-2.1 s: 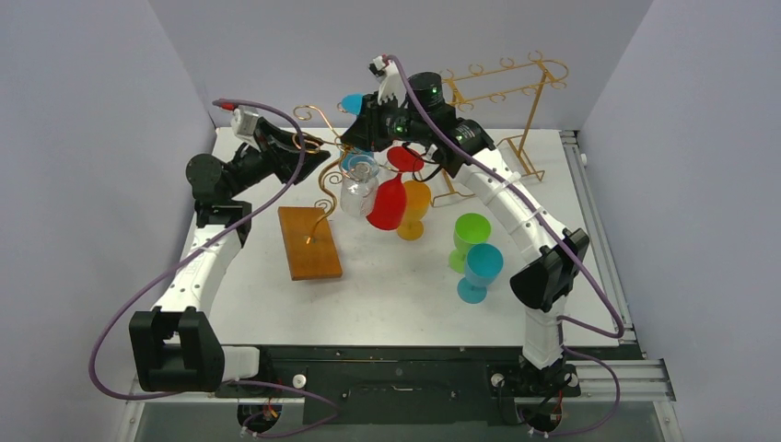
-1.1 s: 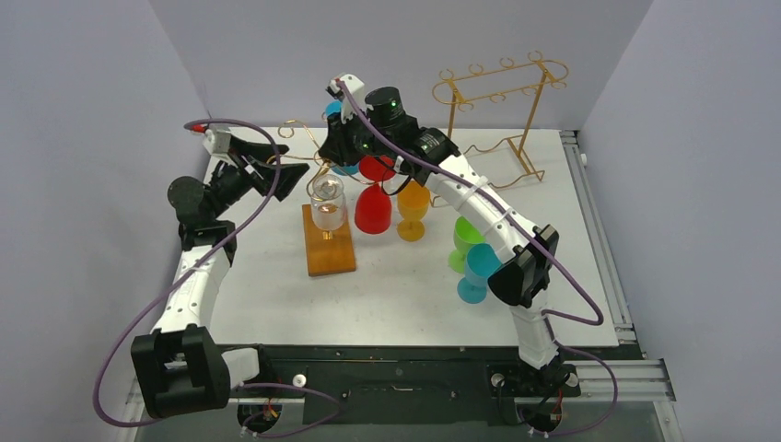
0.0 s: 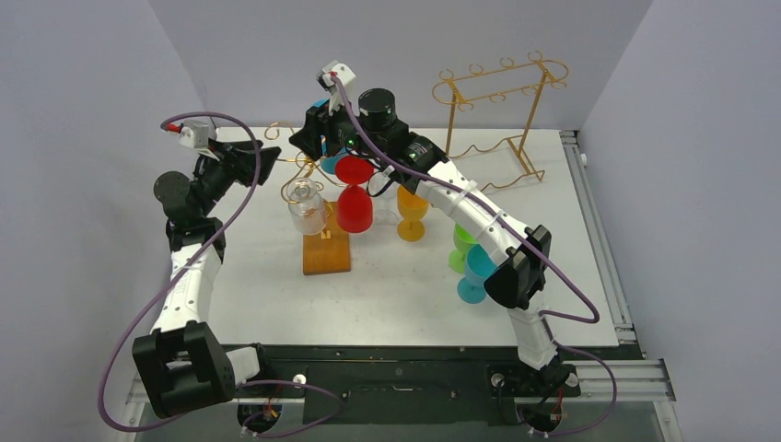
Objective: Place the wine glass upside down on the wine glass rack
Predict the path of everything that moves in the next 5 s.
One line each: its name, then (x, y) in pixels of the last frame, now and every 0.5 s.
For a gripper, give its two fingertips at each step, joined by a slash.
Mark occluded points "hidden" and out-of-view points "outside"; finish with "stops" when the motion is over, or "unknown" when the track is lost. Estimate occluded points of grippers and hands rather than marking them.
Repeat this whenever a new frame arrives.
orange goblet: (412, 210) (412, 210) (412, 210) (412, 210) (412, 210) (418, 214) (440, 200) (461, 212) stops
robot's left gripper: (262, 141)/(278, 146) (254, 140)/(278, 145) (239, 127)/(269, 130) (219, 125)/(253, 125) (220, 135)/(254, 134) (218, 137)/(253, 135) (218, 141)/(253, 139) (216, 141)/(252, 140) stops
robot's right gripper: (290, 139)/(305, 127) (329, 112)/(357, 96) (372, 129)/(400, 120) (410, 175)/(434, 171) (421, 194)/(442, 191) (435, 196)/(439, 196) (458, 185)/(461, 185) (476, 195)/(485, 195) (463, 179)/(490, 181) (404, 186)/(428, 186) (384, 179)/(403, 182)

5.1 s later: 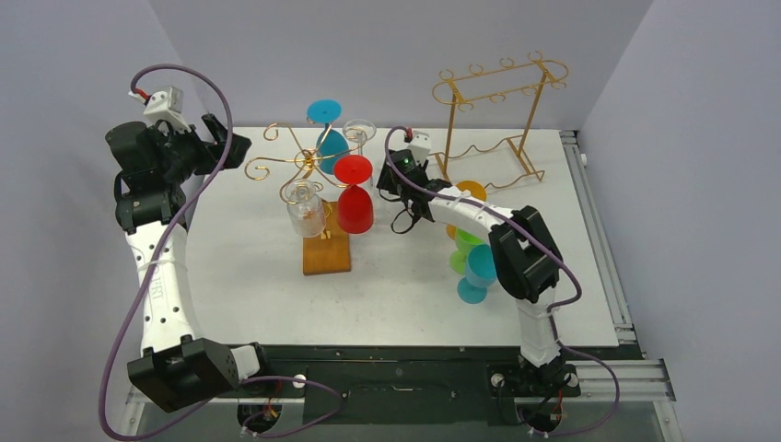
clear wine glass: hidden hidden hidden (410, 211) (416, 201) (428, 199) (408, 229) (388, 259) (371, 288) (367, 296) (369, 294)
robot's left gripper: (213, 144)/(248, 140) (215, 147)/(249, 142) (213, 146)/(249, 141) (216, 138)/(251, 137) (225, 122)/(261, 139) (231, 128)/(272, 166) (250, 150)/(286, 198) (291, 201)/(304, 259) (301, 226)/(306, 289) (303, 237)/(307, 296) (287, 231)/(311, 291)
robot's right gripper: (383, 178)/(401, 182) (378, 192)/(394, 196) (388, 205)/(392, 206) (406, 226)/(409, 226) (413, 217)/(417, 217) (425, 218)/(429, 217) (387, 246)/(389, 242) (402, 277)/(403, 271) (382, 298)/(381, 292) (382, 306)/(380, 300) (374, 304)/(372, 299)

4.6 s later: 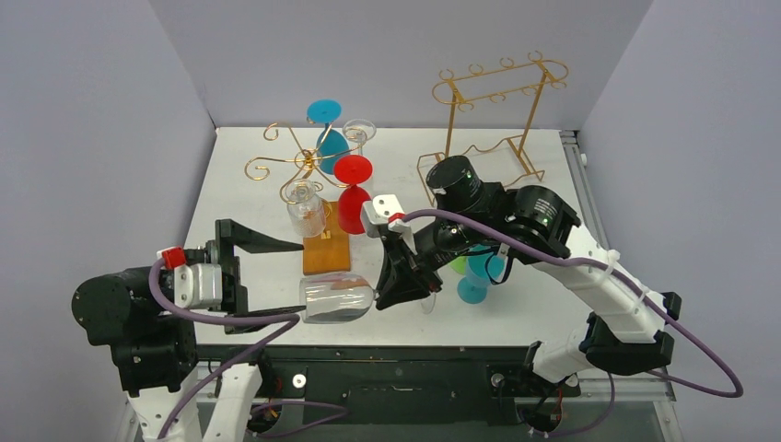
clear wine glass: (365, 298) (371, 293) (376, 286) (378, 282) (366, 290) (360, 295) (344, 296) (335, 292) (327, 270) (293, 221) (256, 172)
robot's left gripper: (303, 245)/(307, 299) (272, 225)/(305, 277) (263, 219)/(298, 261) (287, 228)/(307, 280) (295, 236)/(309, 291) (302, 251)/(310, 304) (306, 265)/(308, 287) (307, 267)/(308, 274) (296, 253)/(300, 261) (262, 212)/(268, 217) (212, 180)/(221, 183)
robot's right gripper: (376, 306)/(374, 300) (382, 302)/(381, 296) (392, 290)/(390, 285) (387, 294)/(385, 289) (377, 300)/(375, 294) (371, 301)/(369, 296) (357, 304)/(355, 299) (344, 303)/(343, 298) (338, 264)/(338, 240) (368, 176)/(389, 151) (331, 148)/(354, 136)

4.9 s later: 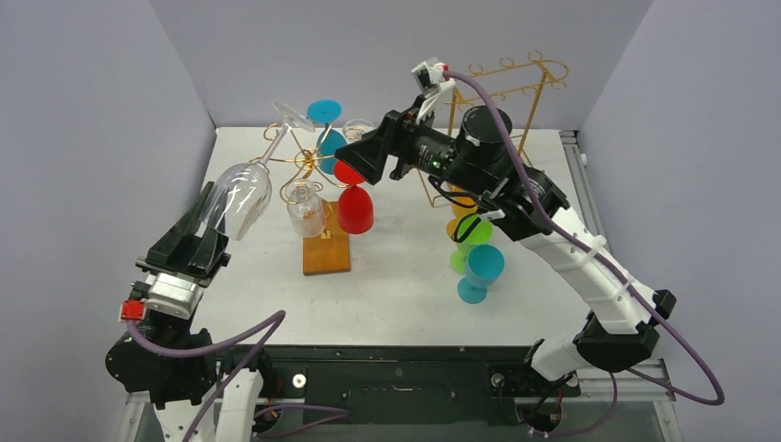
clear wine glass: (256, 172) (255, 169) (256, 167) (256, 166) (274, 169) (302, 172) (340, 208) (328, 245) (314, 253) (311, 256) (305, 259)
robot's left gripper: (214, 180)/(223, 183) (214, 176)/(223, 179) (210, 173)/(219, 176) (217, 175)/(225, 178) (220, 178)/(239, 186) (256, 191)/(300, 237) (259, 178)/(296, 222) (288, 192)/(302, 223) (291, 210)/(293, 213) (275, 191)/(299, 227) (284, 202)/(296, 223)
robot's right gripper: (338, 151)/(362, 137) (279, 159)/(287, 148) (265, 150)/(272, 147) (248, 143)/(251, 143) (246, 141)/(248, 141) (280, 146)/(282, 144) (328, 204)/(330, 200) (305, 232)/(306, 227) (289, 249)/(290, 245) (284, 255)/(286, 251) (283, 257)/(284, 253)

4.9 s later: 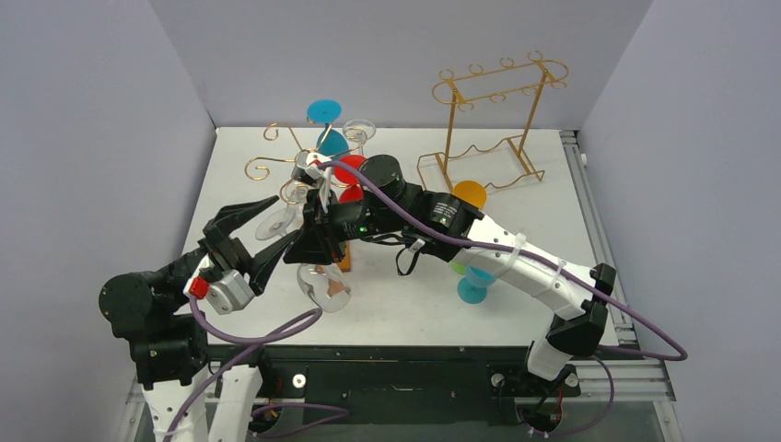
clear wine glass: (305, 260) (307, 254) (303, 229) (301, 216) (300, 211) (301, 212) (301, 212) (330, 202) (382, 189) (388, 187) (363, 177)
robot's left gripper: (279, 196)/(297, 224) (291, 212)/(293, 215) (286, 189)/(288, 192) (283, 172)/(285, 175) (284, 173)/(286, 176) (284, 173)/(286, 177) (286, 177)/(288, 181) (265, 141)/(298, 193) (258, 126)/(282, 164) (252, 145)/(264, 161) (235, 143)/(249, 155)
robot's right gripper: (284, 259)/(285, 255) (282, 252)/(284, 247) (302, 239)/(316, 206) (316, 246)/(330, 211) (309, 261)/(323, 225) (305, 261)/(318, 224) (293, 254)/(302, 221) (322, 243)/(334, 215) (382, 226)/(398, 196) (382, 228)/(398, 200) (344, 214)/(364, 192)

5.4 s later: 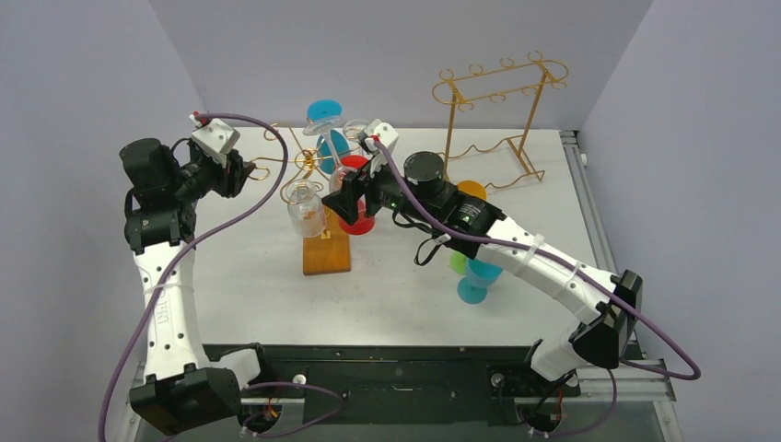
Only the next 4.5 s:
gold curled rack with wooden base: (314, 200) (314, 200) (316, 199) (318, 199) (318, 199) (318, 199) (318, 198) (323, 198) (327, 197) (330, 195)
clear wine glass: (337, 162) (333, 156) (337, 152) (342, 151) (349, 153) (351, 156) (349, 153) (355, 148) (362, 144) (373, 140)
red wine glass: (355, 195) (358, 190) (356, 188) (355, 184) (351, 182) (355, 182) (352, 182) (362, 175) (370, 169) (376, 163)
clear patterned goblet: (306, 208) (306, 208) (312, 206) (315, 205) (315, 205) (315, 205) (315, 204) (326, 202) (338, 200) (348, 197)
slender clear stemmed glass: (361, 154) (361, 153) (361, 150) (361, 148) (361, 148) (361, 148) (360, 148) (360, 144) (360, 141) (361, 137)
robot's left gripper: (239, 152)/(254, 162) (249, 162)/(263, 173) (258, 174)/(271, 185) (269, 177)/(281, 189) (267, 175)/(280, 187) (228, 141)/(244, 148) (242, 142)/(257, 149) (253, 154)/(266, 162) (270, 168)/(281, 177) (292, 178)/(300, 188)
robot's right gripper: (325, 197)/(346, 177) (321, 189)/(342, 169) (327, 183)/(348, 164) (332, 176)/(354, 158) (344, 183)/(366, 165) (337, 187)/(360, 170) (334, 180)/(358, 165) (334, 177)/(358, 163) (346, 167)/(370, 154) (359, 160)/(384, 147)

